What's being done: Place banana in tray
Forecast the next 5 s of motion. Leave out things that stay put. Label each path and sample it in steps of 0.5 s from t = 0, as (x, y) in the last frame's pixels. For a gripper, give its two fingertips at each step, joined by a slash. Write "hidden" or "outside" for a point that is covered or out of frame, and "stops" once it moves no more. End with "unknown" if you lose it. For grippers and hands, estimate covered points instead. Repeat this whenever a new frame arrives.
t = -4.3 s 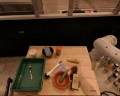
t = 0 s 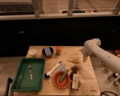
yellow banana: (74, 61) (74, 61) (74, 61) (74, 61) (74, 61) (74, 61) (73, 61) (73, 61) (73, 60) (72, 60) (72, 59)
robot's right gripper: (84, 62)/(79, 52) (83, 63)/(79, 52) (83, 63)/(78, 53) (83, 63)/(78, 54) (82, 64)/(77, 54) (80, 65)/(75, 55) (78, 65)/(72, 56) (76, 65)/(71, 58) (74, 62)/(73, 60) (75, 59)/(74, 59) (74, 59)/(74, 58)

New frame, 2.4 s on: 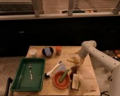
yellow banana: (74, 61) (73, 61) (73, 61) (73, 61) (72, 60) (72, 59) (72, 59) (70, 59) (67, 61) (64, 62) (61, 64)
robot's right gripper: (80, 64)/(75, 55) (79, 65)/(73, 56) (77, 65)/(71, 57) (74, 62)/(72, 59) (74, 60)/(74, 59) (74, 59)/(74, 58) (74, 59)/(73, 57) (72, 59)/(71, 58) (71, 62)/(66, 57) (65, 61)/(63, 60) (61, 63)/(60, 62)

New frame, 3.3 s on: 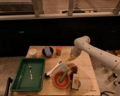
yellow banana: (71, 59) (68, 60) (65, 62) (63, 63) (60, 64) (57, 66) (54, 67) (51, 69) (48, 70) (45, 72) (42, 73)
robot's right gripper: (72, 59)/(71, 58) (72, 61)/(67, 57) (69, 62)/(64, 58) (63, 62)/(62, 61) (60, 64)/(59, 64) (59, 64)/(58, 64) (56, 66)/(55, 66) (52, 69)/(51, 68) (49, 70)/(48, 69) (46, 71)/(44, 70) (43, 71)/(41, 71)

